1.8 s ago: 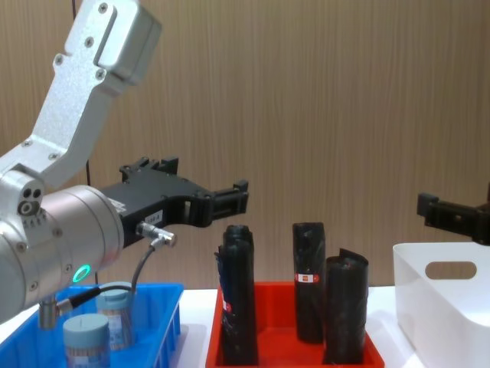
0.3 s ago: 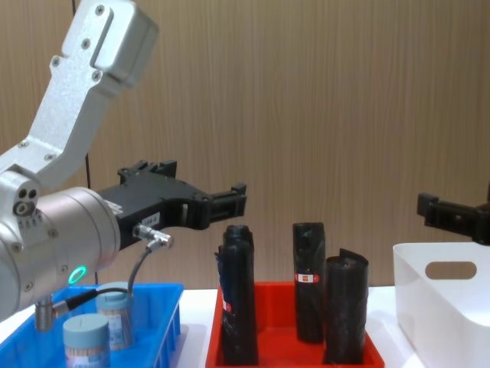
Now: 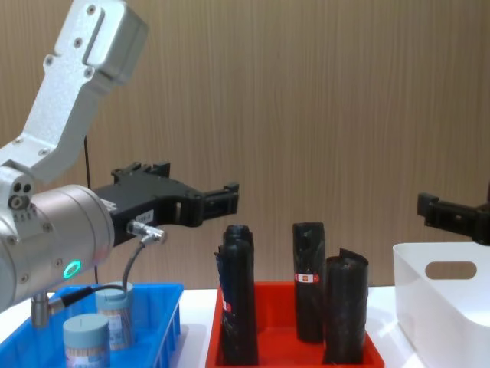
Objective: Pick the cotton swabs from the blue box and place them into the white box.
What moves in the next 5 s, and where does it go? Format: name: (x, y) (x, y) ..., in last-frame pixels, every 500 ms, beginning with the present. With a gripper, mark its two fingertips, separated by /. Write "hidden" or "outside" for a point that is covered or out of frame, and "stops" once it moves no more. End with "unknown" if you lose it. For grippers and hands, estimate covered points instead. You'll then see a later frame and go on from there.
cotton swab jar with blue lid: (87, 347) (87, 347) (87, 347) (87, 347) (87, 347) (87, 347) (87, 347) (87, 347) (88, 343) (91, 332) (100, 302)
left gripper: (162, 173)/(232, 197) (120, 199)/(189, 215) (84, 232)/(154, 240) (65, 269)/(134, 273) (57, 298)/(121, 300) (57, 313)/(116, 316) (61, 318)/(117, 323) (65, 325)/(116, 331) (68, 326)/(114, 331) (71, 315)/(114, 318) (78, 285)/(120, 287)

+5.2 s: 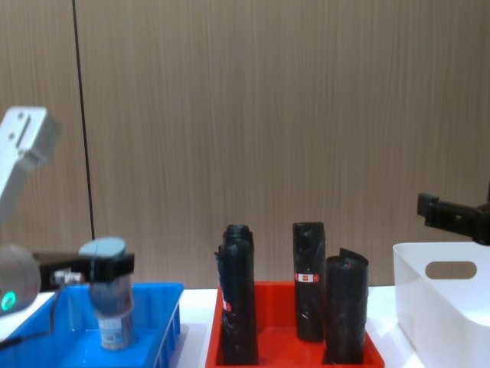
cotton swab jar with blue lid: (107, 278) (138, 226) (180, 209) (219, 211) (246, 218) (255, 224) stops
left gripper: (84, 261)/(126, 264) (116, 209)/(156, 212) (158, 188)/(196, 193) (200, 187)/(233, 195) (232, 190)/(258, 202) (242, 192)/(264, 207) (244, 194)/(266, 209) stops
right gripper: (426, 205)/(488, 193) (426, 205)/(488, 193) (426, 205)/(488, 193) (426, 205)/(488, 193) (426, 205)/(488, 193) (424, 204)/(488, 192) (414, 199)/(481, 185) (382, 192)/(445, 175) (341, 211)/(396, 189) (299, 231)/(347, 204) (279, 244)/(329, 212)

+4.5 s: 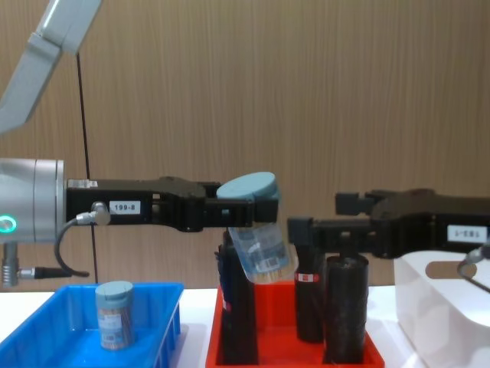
cotton swab jar with blue lid: (256, 227) (256, 227) (256, 227) (256, 227) (256, 227) (256, 227) (256, 227) (259, 224) (274, 215) (322, 205) (376, 215)
right gripper: (299, 231)/(347, 204) (279, 244)/(329, 212) (258, 258)/(312, 220) (240, 270)/(296, 228) (230, 275)/(288, 232) (227, 279)/(285, 235) (232, 271)/(276, 240) (240, 265)/(273, 239) (255, 255)/(288, 230) (302, 237)/(336, 217) (355, 244)/(390, 227)

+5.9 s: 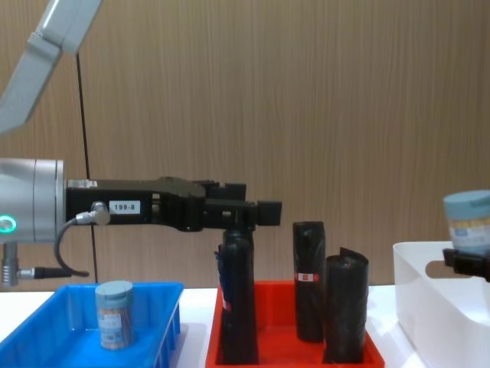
left gripper: (236, 193)/(269, 213) (236, 193)/(269, 213) (236, 194)/(270, 214) (233, 197)/(273, 219) (225, 198)/(274, 222) (214, 193)/(270, 219) (200, 186)/(262, 211) (181, 175)/(250, 202) (172, 167)/(243, 195) stops
right gripper: (451, 258)/(488, 245) (465, 266)/(488, 253) (471, 270)/(488, 258) (460, 263)/(488, 251) (441, 244)/(488, 231) (430, 222)/(488, 210) (426, 205)/(488, 193) (426, 205)/(488, 193) (426, 205)/(488, 193) (410, 210)/(477, 200) (388, 225)/(455, 216)

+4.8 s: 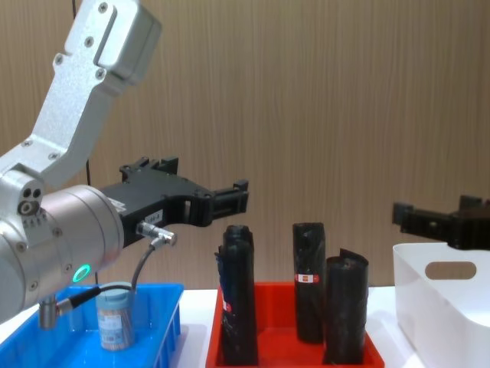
black trash bag roll: (345, 313) (345, 313) (345, 313) (345, 313) (345, 313) (340, 312) (334, 288) (361, 238) (409, 182) (448, 176) (467, 215)
right gripper: (401, 214)/(469, 205) (369, 243)/(433, 233) (343, 264)/(403, 255) (328, 275)/(381, 264) (322, 283)/(365, 273) (320, 282)/(356, 272) (318, 248)/(353, 242) (346, 193)/(381, 189) (394, 135)/(429, 133) (431, 132)/(467, 130) (447, 174)/(483, 170)

